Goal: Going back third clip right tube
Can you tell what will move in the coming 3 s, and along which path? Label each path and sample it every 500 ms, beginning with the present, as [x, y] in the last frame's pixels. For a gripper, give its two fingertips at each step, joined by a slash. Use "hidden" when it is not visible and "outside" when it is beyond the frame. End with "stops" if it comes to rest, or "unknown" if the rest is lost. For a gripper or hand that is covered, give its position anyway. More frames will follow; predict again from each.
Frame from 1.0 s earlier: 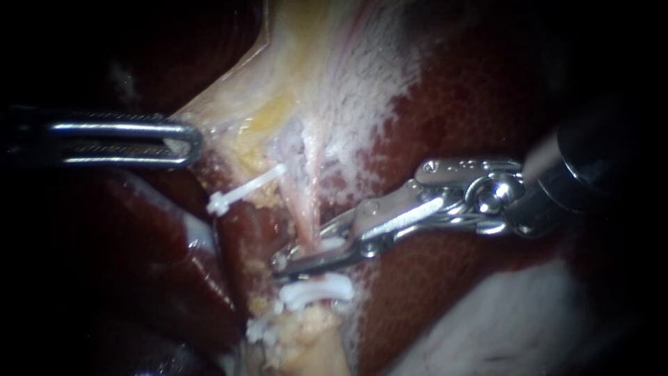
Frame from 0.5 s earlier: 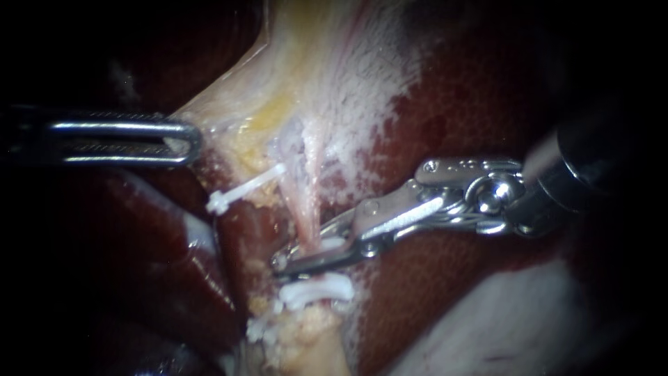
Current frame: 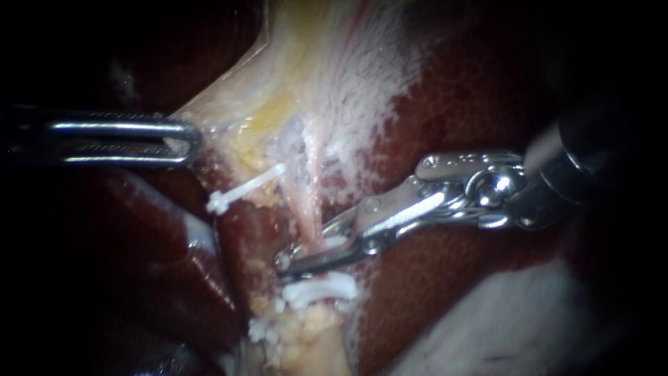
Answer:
white surgical clip: [314, 253] [312, 250] [311, 247] [309, 244] [319, 240] [329, 237] [332, 236]
white surgical clip: [245, 190] [244, 189] [243, 188] [242, 187] [260, 190] [279, 193] [300, 196]
pale yellowish gallbladder tissue: [290, 102] [289, 101] [288, 100] [287, 99] [295, 100] [302, 102] [308, 106]
left gripper: [199, 147]/[196, 135] [199, 146]/[196, 134] [198, 145]/[195, 133] [197, 144]/[194, 132] [218, 149]/[215, 137] [240, 155]/[237, 143] [259, 164]/[256, 153]
right gripper: [280, 260]/[282, 276] [313, 235]/[318, 268] [347, 210]/[354, 261] [381, 185]/[390, 254] [393, 182]/[401, 252] [403, 180]/[411, 251] [406, 181]/[414, 252]

